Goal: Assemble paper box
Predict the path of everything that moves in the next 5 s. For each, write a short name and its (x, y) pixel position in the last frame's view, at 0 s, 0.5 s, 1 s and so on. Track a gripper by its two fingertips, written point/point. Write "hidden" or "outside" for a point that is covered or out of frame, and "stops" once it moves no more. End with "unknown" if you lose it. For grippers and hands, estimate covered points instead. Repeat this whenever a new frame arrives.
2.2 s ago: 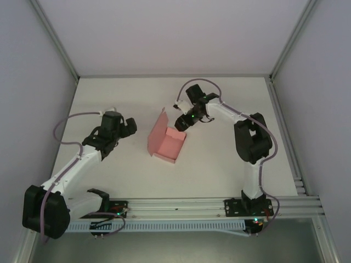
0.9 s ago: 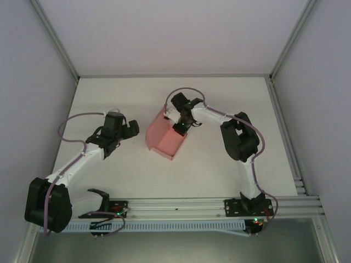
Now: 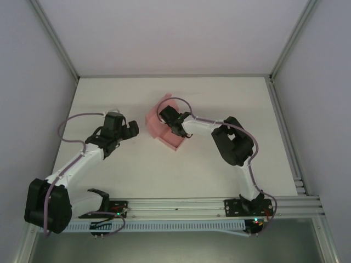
pink paper box: (166, 125) (173, 119) (179, 112) (172, 114) (166, 113) (162, 113) (169, 120) (179, 129) (180, 128) stops
robot's left gripper: (115, 130)/(133, 124) (117, 125)/(135, 119) (142, 118)/(155, 115) (160, 109)/(170, 109) (154, 110)/(166, 108) (148, 109)/(163, 106) (125, 118)/(142, 112) (116, 120)/(134, 114) (127, 117)/(145, 117) (150, 107)/(164, 114) (168, 113)/(168, 113)
robot's right gripper: (185, 124)/(186, 124) (191, 111)/(192, 111) (187, 107)/(187, 107) (175, 114)/(175, 113) (171, 112)/(171, 112) (169, 110)/(169, 109) (189, 114)/(190, 114) (194, 136)/(195, 136) (191, 130)/(203, 131) (194, 118)/(209, 113) (197, 117)/(202, 115)

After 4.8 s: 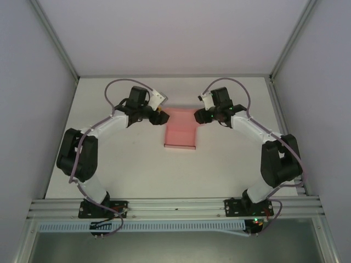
pink paper box: (180, 128) (182, 126) (179, 116) (179, 114) (180, 118) (179, 122) (178, 128) (177, 130) (176, 128) (178, 127) (180, 127)
robot's left gripper: (163, 109)/(170, 115) (169, 112)/(169, 112) (167, 102)/(167, 102) (169, 101)/(169, 101) (168, 108)/(168, 108) (167, 113)/(167, 113) (165, 127)/(169, 127) (152, 129)/(169, 131) (146, 128)/(163, 127) (149, 119)/(165, 115) (160, 117)/(172, 115)
robot's right gripper: (196, 116)/(205, 112) (200, 117)/(200, 117) (196, 107)/(196, 107) (194, 106)/(194, 106) (193, 110)/(193, 110) (192, 114)/(192, 114) (192, 121)/(192, 121) (192, 124)/(192, 124) (192, 134)/(193, 134) (192, 135)/(194, 135) (190, 135)/(195, 133)

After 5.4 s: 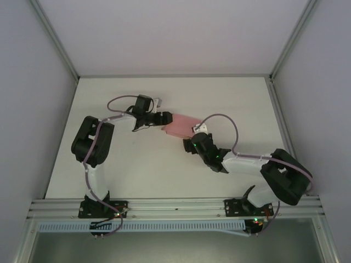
pink paper box: (182, 126) (181, 126) (181, 126) (179, 126) (178, 125) (179, 123) (189, 129) (191, 135) (191, 135) (187, 137) (183, 139)
robot's left gripper: (163, 119)/(174, 118) (166, 121)/(174, 120) (171, 120)/(173, 120) (169, 121)/(169, 121) (167, 121)/(169, 120) (162, 117)/(170, 115) (176, 115)/(189, 133) (178, 127)/(185, 146) (180, 133)/(183, 141) (176, 135)/(178, 143) (170, 138)/(171, 146)
robot's right gripper: (187, 139)/(202, 135) (192, 138)/(211, 134) (203, 129)/(221, 134) (192, 124)/(206, 131) (186, 120)/(193, 125) (188, 118)/(192, 121) (198, 123)/(201, 128) (199, 127)/(201, 134) (199, 128)/(201, 135) (216, 106)/(226, 119) (212, 114)/(226, 112)

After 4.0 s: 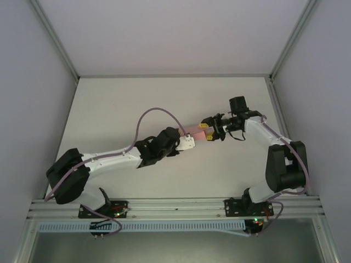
pink paper box: (191, 135) (187, 137) (183, 139) (180, 140) (180, 141) (180, 140) (180, 140) (180, 141) (179, 141) stops
robot's left gripper: (180, 132)/(183, 141) (176, 135)/(178, 143) (170, 139)/(171, 146) (173, 138)/(172, 145) (173, 138)/(173, 145) (173, 138)/(173, 145) (173, 138)/(173, 145) (173, 133)/(173, 146) (165, 115)/(173, 134) (154, 121)/(163, 131) (160, 127)/(163, 130)
robot's right gripper: (199, 128)/(201, 135) (215, 107)/(225, 120) (212, 114)/(227, 111) (200, 137)/(209, 132) (197, 137)/(200, 134) (197, 135)/(197, 135) (196, 135)/(196, 135) stops

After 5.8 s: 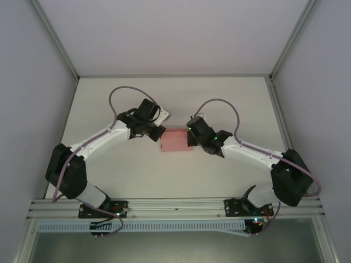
robot's left gripper: (163, 131)/(163, 131) (163, 130)/(163, 130) (163, 130)/(163, 130) (163, 135)/(163, 135) (160, 140)/(172, 144) (151, 134)/(171, 139) (143, 126)/(162, 124) (147, 136)/(164, 134) (150, 138)/(164, 136) (158, 141)/(162, 140) (159, 140)/(161, 140)
robot's right gripper: (193, 134)/(193, 134) (192, 138)/(192, 138) (192, 138)/(192, 138) (193, 140)/(193, 140) (192, 141)/(193, 141) (188, 143)/(197, 141) (182, 138)/(201, 135) (188, 131)/(205, 132) (188, 135)/(202, 137) (187, 136)/(197, 138) (188, 139)/(193, 139)

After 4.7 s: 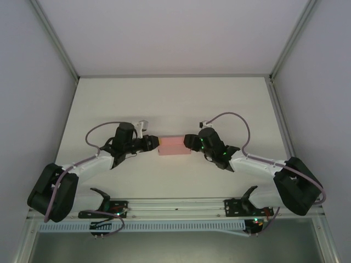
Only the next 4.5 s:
pink paper box: (175, 146) (175, 145) (176, 142) (176, 140) (177, 140) (176, 140) (176, 140) (176, 140) (177, 137) (183, 121)
robot's left gripper: (158, 141)/(161, 140) (160, 140)/(162, 140) (162, 139)/(163, 140) (162, 136)/(164, 136) (152, 132)/(167, 133) (127, 101)/(146, 100) (110, 106)/(129, 101) (109, 109)/(128, 104) stops
robot's right gripper: (187, 138)/(196, 138) (190, 138)/(193, 138) (191, 138)/(194, 137) (190, 132)/(193, 132) (190, 131)/(202, 132) (183, 121)/(198, 111) (173, 145)/(173, 125) (176, 146)/(175, 132) (176, 143)/(175, 135) (181, 124)/(181, 116)

